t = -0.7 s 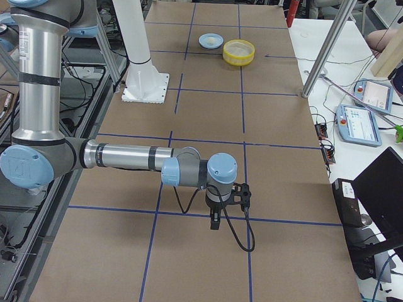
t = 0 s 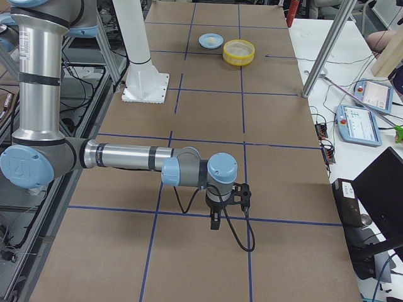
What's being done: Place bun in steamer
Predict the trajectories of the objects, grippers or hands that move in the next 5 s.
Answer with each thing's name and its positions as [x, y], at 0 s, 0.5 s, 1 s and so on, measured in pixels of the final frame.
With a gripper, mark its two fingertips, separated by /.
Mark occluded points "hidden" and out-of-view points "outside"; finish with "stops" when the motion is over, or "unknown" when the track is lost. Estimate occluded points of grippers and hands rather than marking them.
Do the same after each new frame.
right gripper: outside outside outside [218, 32]/[218, 28] [211, 40]/[212, 36] [207, 45]/[208, 40] [209, 45]/[208, 40] [210, 44]/[209, 40] [211, 43]/[209, 39] [212, 42]/[211, 38] [216, 38]/[215, 34]

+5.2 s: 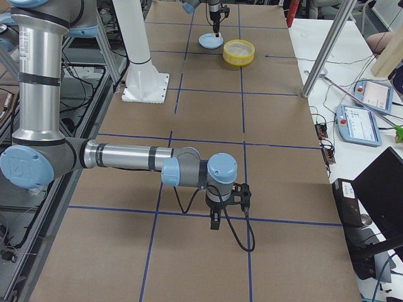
white bun: [217, 35] [230, 40] [239, 44] [237, 47] [236, 50] stops
right gripper: [217, 37]/[216, 33] [231, 42]/[230, 38] [239, 46]/[238, 42] [238, 49]/[237, 45] [237, 53]/[236, 49] [239, 43]/[239, 39] [245, 22]/[244, 19] outside outside outside outside

